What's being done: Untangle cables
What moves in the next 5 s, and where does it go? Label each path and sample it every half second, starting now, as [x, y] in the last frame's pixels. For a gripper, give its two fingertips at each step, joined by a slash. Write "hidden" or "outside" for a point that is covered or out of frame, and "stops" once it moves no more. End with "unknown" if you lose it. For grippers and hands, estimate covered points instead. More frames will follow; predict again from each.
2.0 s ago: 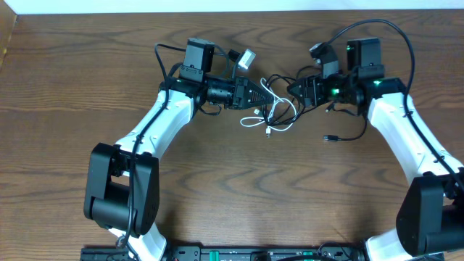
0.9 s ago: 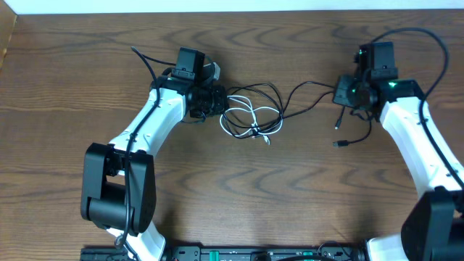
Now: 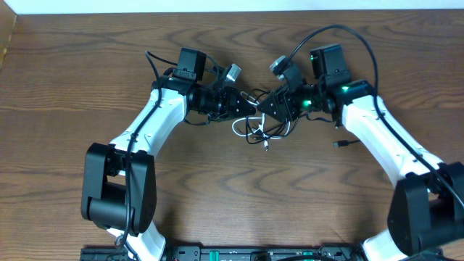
white cable: [260, 122] [258, 123] [267, 119] [280, 102] [294, 93] [351, 86] [352, 96] [340, 109] [341, 110] [342, 111] [340, 114]
black cable: [284, 115] [284, 115] [283, 113] [281, 111] [276, 107] stops
black cable: [303, 118] [303, 118] [302, 117] [297, 116] [291, 113] [289, 111] stops
robot's left gripper: [254, 111]/[255, 111] [253, 111]/[254, 110] [248, 110]/[249, 110] [235, 109]/[236, 109] [218, 114]/[220, 114] [212, 114]/[214, 114] [201, 115]/[223, 113] [220, 119]/[246, 115] [259, 132]/[274, 125] [262, 144]/[271, 137] [259, 128]/[261, 128]
robot's right gripper: [258, 109]/[269, 100] [253, 112]/[260, 106] [268, 95]/[268, 95] [291, 77]/[291, 77] [339, 58]/[339, 58] [421, 40]/[421, 40] [426, 65]/[426, 65] [398, 74]/[398, 74] stops

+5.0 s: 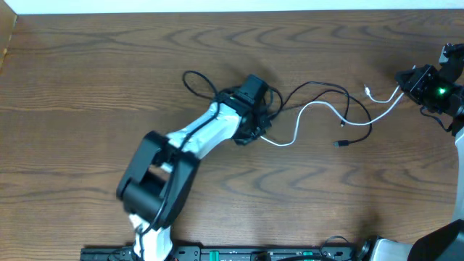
white cable: [341, 115] [331, 105] [316, 94] [280, 97] [273, 96] [265, 91] [271, 80] [326, 60] [413, 35] hidden hidden
robot's left gripper: [260, 131]/[261, 130] [250, 119]/[252, 120] [272, 89]/[273, 89] [266, 69]/[267, 68] [266, 69]/[266, 68] [265, 68]/[265, 66] [251, 79]/[258, 61] [219, 95]/[236, 79] [214, 99]/[234, 89] stops
robot's right gripper: [397, 74]/[397, 74] [385, 71]/[385, 71] [328, 76]/[328, 76] [275, 88]/[276, 86] [259, 95]/[261, 90] [251, 93]/[252, 90] [257, 83]/[257, 83] [316, 53]/[316, 53] outside outside outside

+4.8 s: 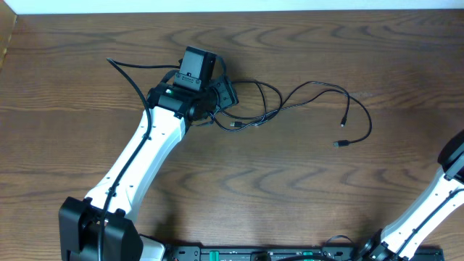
black cable: [274, 104] [274, 104] [274, 104] [274, 104] [274, 104] [273, 104] [273, 104] [275, 93] [278, 79] [279, 78] [288, 65]
black cable: [289, 108] [289, 108] [289, 108] [289, 108] [289, 108] [289, 108] [289, 108] [294, 101] [302, 96] [295, 103] [289, 112]
robot's left gripper: [214, 101]/[235, 92] [215, 97]/[236, 89] [214, 97]/[237, 89] [210, 105]/[238, 101] [227, 106]/[252, 104] [195, 103]/[219, 96] [189, 104]/[212, 96] [189, 104]/[212, 96] [189, 104]/[212, 96] [190, 104]/[214, 96] [202, 99]/[229, 94]
robot's right gripper: outside outside [445, 17]/outside [393, 8]/[414, 22] [309, 39]/[329, 40] [257, 88]/[270, 86] [256, 104]/[256, 104] [251, 90]/[251, 90] [252, 65]/[252, 65] [254, 52]/[254, 52] [277, 27]/[277, 27]

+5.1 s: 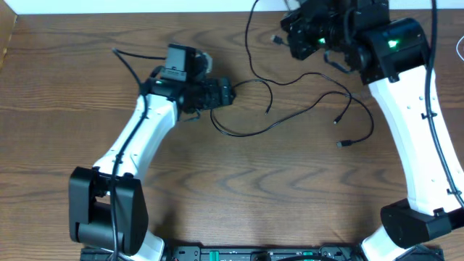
black cable: [290, 62] [310, 54] [313, 54] [313, 54] [291, 25] [270, 51] [221, 69] [224, 73] [227, 76] [228, 83] [236, 94]
robot's left gripper: [209, 98]/[237, 93] [247, 96]/[274, 93] [274, 76]/[300, 73] [271, 66]/[272, 65] [245, 12]/[246, 12] [242, 0]/[244, 0] outside [228, 1]/[229, 0] outside [228, 14]/[229, 14] [269, 59]/[270, 59]
robot's right gripper: [285, 24]/[285, 24] [325, 25]/[325, 25] [338, 32]/[338, 32] [339, 33]/[339, 33] [350, 32]/[350, 32] [326, 58]/[329, 57] [296, 81]/[309, 78] [265, 82]/[271, 70] [229, 80]/[226, 63] [230, 56]/[230, 56] [249, 43]/[249, 43]

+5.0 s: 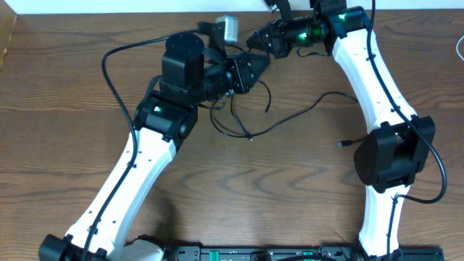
black cable: [236, 94] [254, 81] [254, 105] [260, 102] [260, 99] [261, 99] [258, 100] [250, 98] [245, 97] stops
robot's left gripper: [269, 59]/[270, 59] [294, 102]/[294, 103] [294, 115]/[294, 115] [280, 124]/[281, 124] [260, 112]/[277, 107] [225, 112]/[246, 105] [185, 108]/[206, 97] [173, 109]/[194, 98] stops
robot's right gripper: [249, 43]/[249, 43] [255, 44]/[255, 44] [293, 54]/[294, 54] [296, 57]/[298, 57] [288, 61]/[299, 59] [280, 60]/[294, 60] [261, 76]/[264, 75] [231, 91]/[233, 89] [229, 111]/[238, 104] [233, 105]/[243, 94] [232, 92]/[243, 80]

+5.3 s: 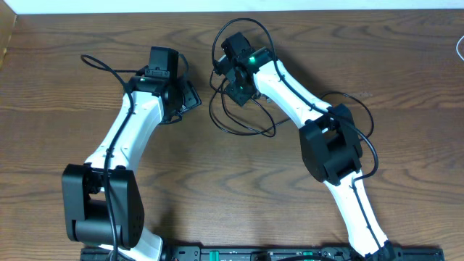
black cable: [245, 105] [245, 108] [245, 111] [245, 112] [245, 114] [247, 120] [252, 123] [260, 83] [294, 17] [422, 50] [457, 80]
robot's right gripper: [234, 98]/[244, 87] [223, 94]/[238, 85] [218, 99]/[233, 92] [214, 96]/[229, 92] [215, 96]/[229, 93] [218, 106]/[229, 104] [227, 107]/[227, 107] [241, 77]/[241, 77] outside outside outside

